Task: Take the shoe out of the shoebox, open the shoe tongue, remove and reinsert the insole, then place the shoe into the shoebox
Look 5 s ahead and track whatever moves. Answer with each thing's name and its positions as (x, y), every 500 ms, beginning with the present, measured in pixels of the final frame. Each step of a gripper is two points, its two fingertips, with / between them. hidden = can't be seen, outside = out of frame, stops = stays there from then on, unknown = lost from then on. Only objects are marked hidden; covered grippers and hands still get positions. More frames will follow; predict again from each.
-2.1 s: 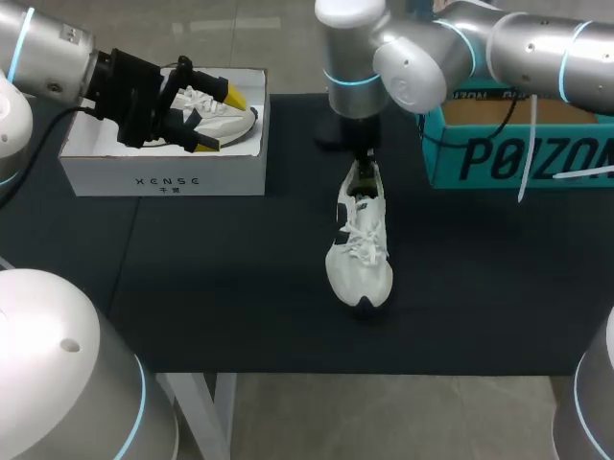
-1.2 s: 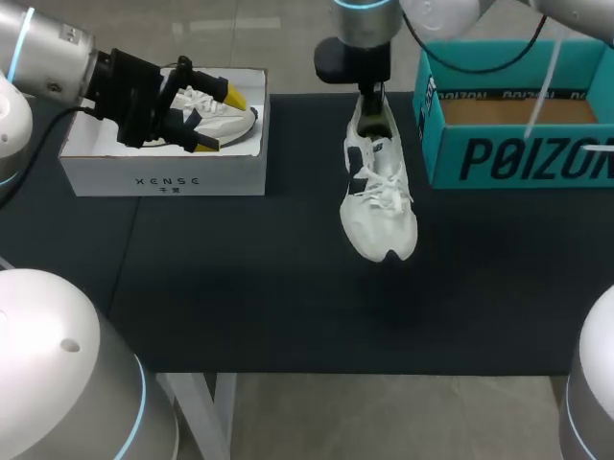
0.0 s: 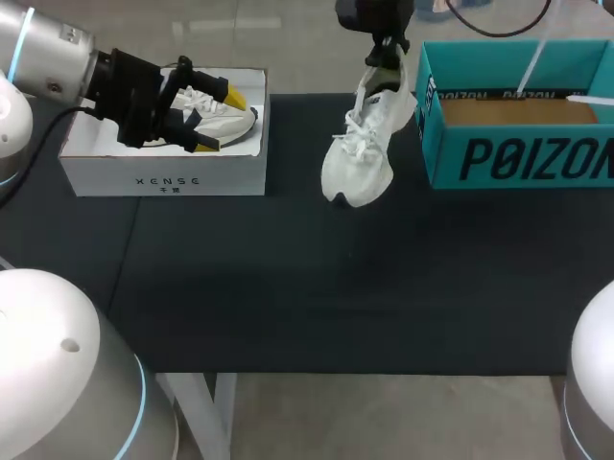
white and black sneaker: (367, 136) (387, 80) (390, 83) (403, 77) (452, 52) (499, 35) (527, 42) (533, 66) (531, 94) (529, 120) (530, 132)
robot's right gripper: (399, 73)/(402, 68) (444, 43)/(449, 40) (448, 45)/(453, 41) (462, 37)/(468, 34) (515, 17)/(521, 14) (574, 14)/(581, 12) (609, 31)/outside (611, 53)/outside (602, 84)/(609, 84) (601, 111)/(608, 110) (604, 130)/(611, 129)

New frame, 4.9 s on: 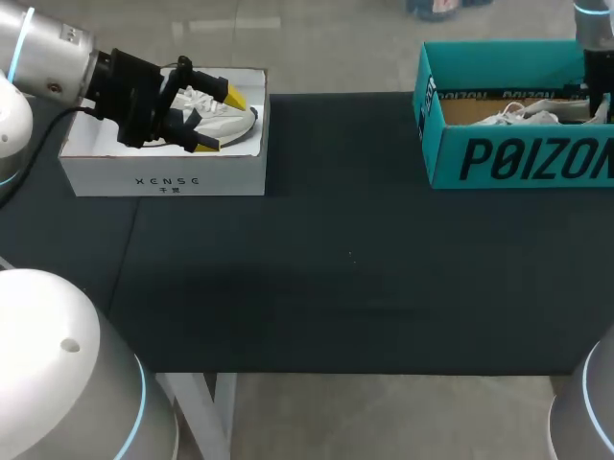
robot's left gripper: (243, 109)/(220, 146) (243, 109)/(220, 146) (243, 109)/(220, 146) (243, 109)/(220, 146) (243, 109)/(220, 146) (227, 97)/(199, 127) (202, 65)/(168, 84) (206, 57)/(171, 76) (159, 65)/(120, 73) (140, 67)/(101, 62) (131, 72)/(92, 66)
robot's right gripper: (602, 125)/(609, 125) (593, 134)/outside (581, 99)/outside (587, 81)/outside (596, 85)/outside outside outside (612, 136)/outside stops

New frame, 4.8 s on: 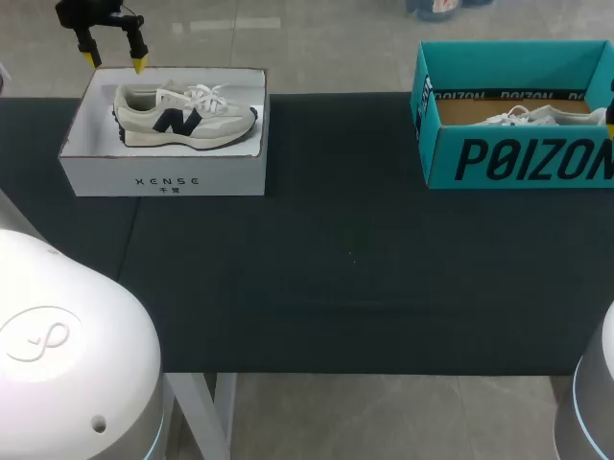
white and black sneaker: (184, 118) (184, 118) (184, 118) (184, 118) (184, 118) (184, 118) (184, 117) (185, 106) (191, 79) (201, 55) (217, 92)
robot's left gripper: (138, 72)/(99, 67) (136, 76)/(96, 74) (131, 76)/(91, 75) (133, 92)/(94, 88) (143, 113)/(106, 110) (139, 123)/(107, 121) (129, 122)/(114, 121) (123, 120)/(116, 120) (123, 87)/(116, 87) (134, 59)/(127, 58) (140, 92)/(132, 90)

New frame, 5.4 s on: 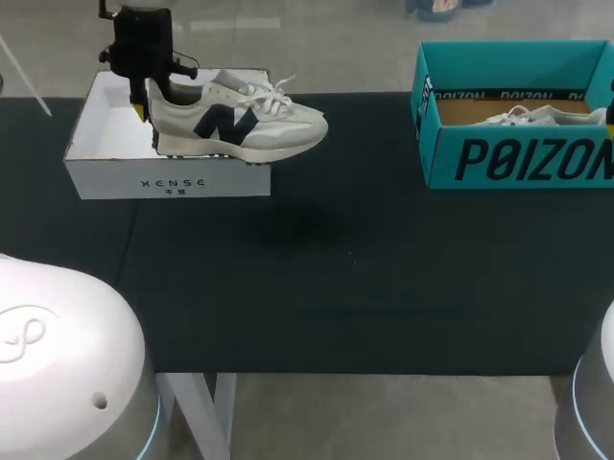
white and black sneaker: (235, 121) (281, 170) (322, 216) (342, 238) (355, 249) (362, 252) stops
robot's left gripper: (157, 123)/(148, 121) (198, 169)/(188, 168) (240, 211)/(231, 209) (264, 232)/(255, 231) (272, 240)/(263, 239) (295, 247)/(274, 246) (301, 213)/(253, 217) (283, 185)/(239, 200) (276, 176)/(234, 200) (264, 182)/(231, 219) (269, 192)/(257, 235)

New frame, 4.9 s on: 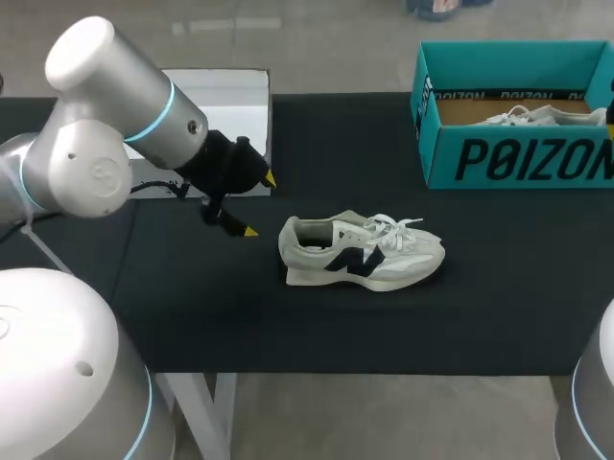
robot's left gripper: (270, 190)/(253, 233) (270, 205)/(275, 246) (280, 220)/(280, 260) (281, 225)/(279, 265) (282, 233)/(282, 272) (290, 232)/(290, 271) (299, 235)/(298, 273) (305, 239)/(303, 276) (309, 245)/(307, 277) stops
robot's right gripper: (612, 137)/outside (612, 137)/outside (612, 137)/outside (612, 137)/outside (612, 137)/outside (612, 137)/outside (612, 137)/outside (612, 137)/outside (612, 137)/outside (612, 137)/outside (602, 129)/outside

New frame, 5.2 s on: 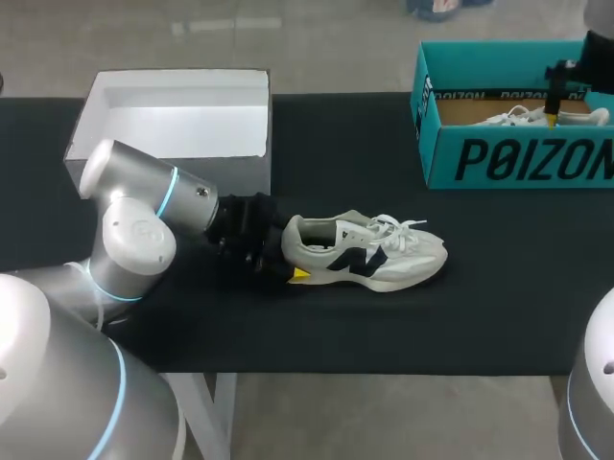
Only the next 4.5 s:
robot's right gripper: (555, 126)/(610, 135) (510, 137)/(565, 145) (508, 137)/(563, 145) (437, 161)/(490, 172) (361, 208)/(415, 214) (338, 233)/(388, 236) (328, 239)/(376, 239) (355, 233)/(376, 233) (383, 222)/(386, 222) (423, 217)/(425, 217)

